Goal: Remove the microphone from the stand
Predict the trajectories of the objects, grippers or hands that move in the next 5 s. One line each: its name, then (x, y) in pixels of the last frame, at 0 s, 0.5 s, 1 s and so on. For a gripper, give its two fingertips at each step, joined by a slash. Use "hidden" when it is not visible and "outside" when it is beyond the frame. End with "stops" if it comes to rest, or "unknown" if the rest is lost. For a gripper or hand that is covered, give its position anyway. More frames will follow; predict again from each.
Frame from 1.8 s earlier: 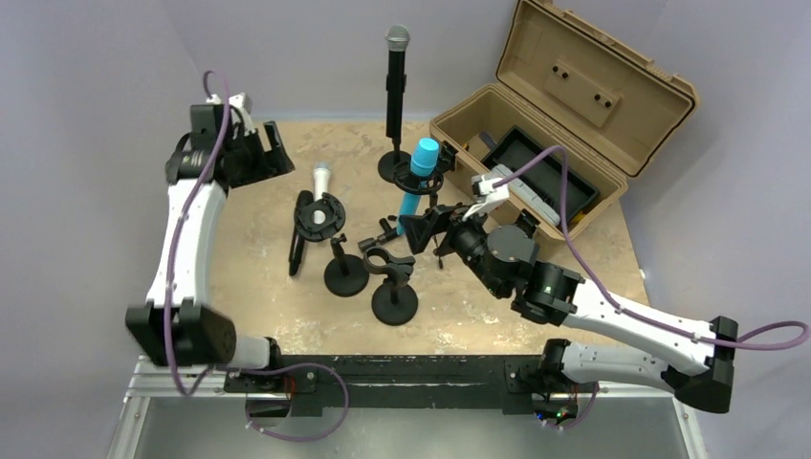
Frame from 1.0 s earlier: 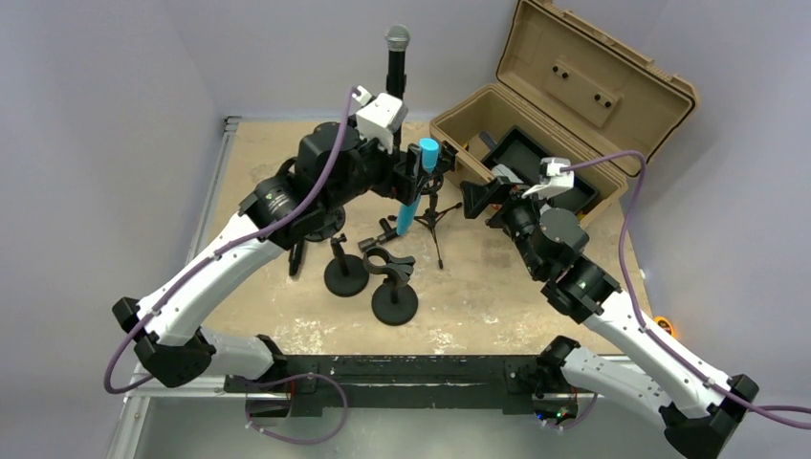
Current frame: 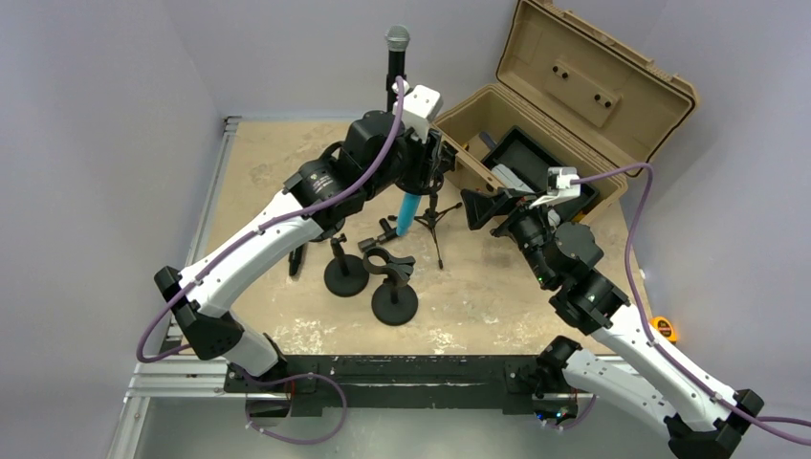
blue microphone: (416, 185) (419, 179) (433, 131) (425, 89) (305, 110) (248, 199) (267, 239) (282, 251) (285, 257) stops
white microphone: hidden hidden (321, 199) (321, 199) (321, 199) (321, 199) (321, 199) (321, 199) (325, 199) (336, 199) (343, 199)
all-black microphone: (299, 233) (299, 233) (299, 233) (299, 233) (299, 233) (299, 233) (299, 233) (301, 233) (306, 233) (315, 233) (319, 234)
robot's left gripper: (420, 150)/(438, 160) (425, 139)/(444, 149) (433, 94)/(453, 106) (420, 46)/(443, 60) (294, 56)/(322, 67) (214, 161)/(236, 161) (263, 208)/(280, 208) (278, 219)/(294, 218) (278, 225)/(297, 223) (278, 229)/(304, 225) (273, 212)/(305, 207)
robot's right gripper: (464, 189)/(498, 187) (464, 188)/(498, 186) (464, 188)/(498, 186) (462, 189)/(496, 187) (461, 190)/(494, 187) (457, 191)/(491, 188) (455, 192)/(488, 189) (453, 196)/(485, 192) (452, 197)/(484, 193) (447, 198)/(479, 196) (443, 200)/(474, 199)

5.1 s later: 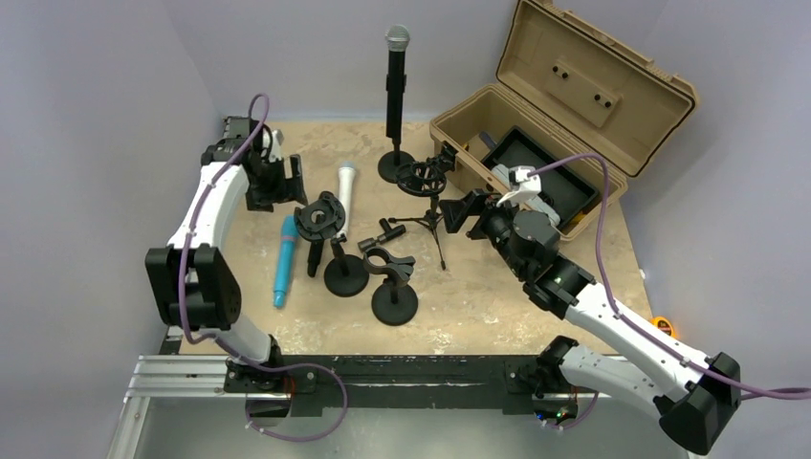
robot's left gripper: (274, 209)/(306, 203) (330, 183)/(357, 186) (390, 186)/(415, 196) (404, 191)/(422, 196) (370, 202)/(398, 213) (349, 206)/(379, 218) (346, 207)/(379, 221) (348, 207)/(380, 221) (345, 208)/(376, 222) (343, 211)/(373, 225) (359, 201)/(394, 213)
robot's right gripper: (442, 200)/(473, 200) (439, 196)/(466, 196) (430, 212)/(450, 210) (424, 227)/(441, 226) (415, 243)/(425, 242) (429, 242)/(437, 244) (444, 217)/(458, 223) (450, 180)/(476, 185) (463, 152)/(493, 158) (454, 135)/(475, 142) (434, 157)/(447, 160)

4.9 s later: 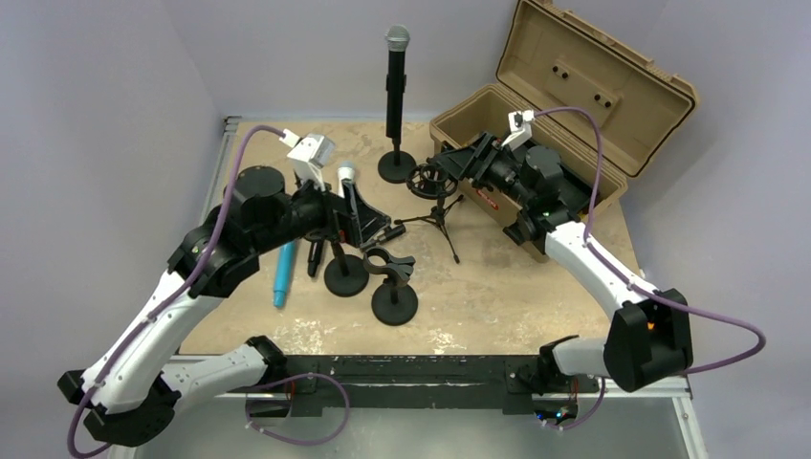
robot's left gripper: (355, 205)/(389, 218) (392, 184)/(423, 189) (420, 194)/(444, 197) (439, 206)/(466, 211) (371, 181)/(401, 190) (359, 194)/(390, 204) (376, 180)/(396, 174) (374, 185)/(392, 180) (357, 193)/(376, 192) stops
robot's right gripper: (435, 157)/(449, 161) (428, 155)/(438, 156) (416, 142)/(425, 139) (409, 132)/(426, 126) (448, 120)/(480, 121) (463, 182)/(485, 184) (434, 217)/(452, 217) (424, 199)/(447, 196) (417, 174)/(441, 173) (426, 165)/(429, 164) (418, 166)/(419, 164)

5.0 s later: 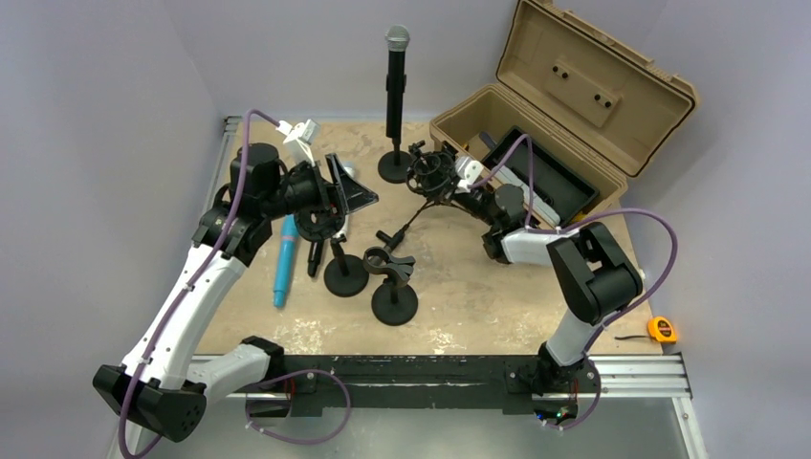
black tripod stand with shock mount: (431, 189) (436, 190) (439, 185) (442, 180) (448, 175) (454, 176) stops
robot's left gripper: (356, 197)/(376, 196) (358, 197)/(377, 196) (360, 194)/(380, 194) (371, 193)/(392, 191) (379, 185)/(401, 185) (400, 188)/(418, 188) (418, 194)/(434, 194) (422, 190)/(435, 190) (421, 195)/(435, 201) (425, 190)/(434, 196) (430, 189)/(435, 192)
robot's right gripper: (418, 165)/(419, 163) (413, 176)/(414, 174) (409, 180)/(409, 178) (416, 192)/(420, 178) (437, 171)/(460, 152) (463, 189)/(487, 178) (478, 187)/(503, 175) (486, 191)/(513, 179) stops

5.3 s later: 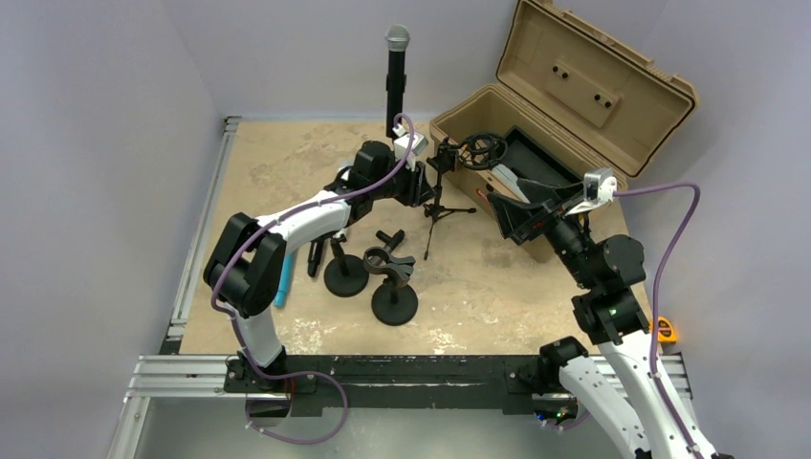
robot's left gripper: (429, 190)/(436, 194) (430, 194)/(435, 196) (422, 199)/(427, 197) (425, 198)/(428, 194) (403, 203)/(418, 195) (411, 202)/(427, 209) (416, 203)/(426, 208) (421, 202)/(426, 204) (419, 199)/(424, 198) (425, 199)/(429, 196) (407, 204)/(421, 198)

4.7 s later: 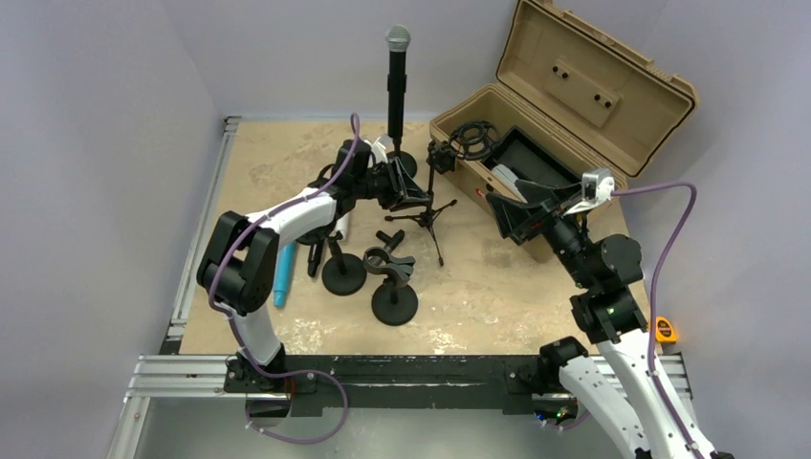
black tripod stand with shock mount: (450, 174) (450, 179) (450, 179) (450, 179) (451, 178) (452, 178) (449, 209) stops
robot's left gripper: (421, 202)/(428, 198) (409, 200)/(420, 198) (417, 202)/(428, 203) (423, 205)/(427, 206) (425, 204)/(428, 202) (427, 202)/(430, 199) (413, 202)/(428, 199) (401, 198)/(421, 199) (330, 193)/(356, 197) (301, 222)/(329, 227) (287, 237)/(316, 241)
robot's right gripper: (489, 191)/(515, 179) (489, 191)/(515, 179) (489, 191)/(515, 180) (489, 191)/(515, 180) (488, 191)/(515, 179) (488, 191)/(514, 179) (488, 191)/(514, 180) (485, 187)/(511, 177) (463, 129)/(489, 125) (394, 104)/(425, 110) (374, 112)/(407, 120)

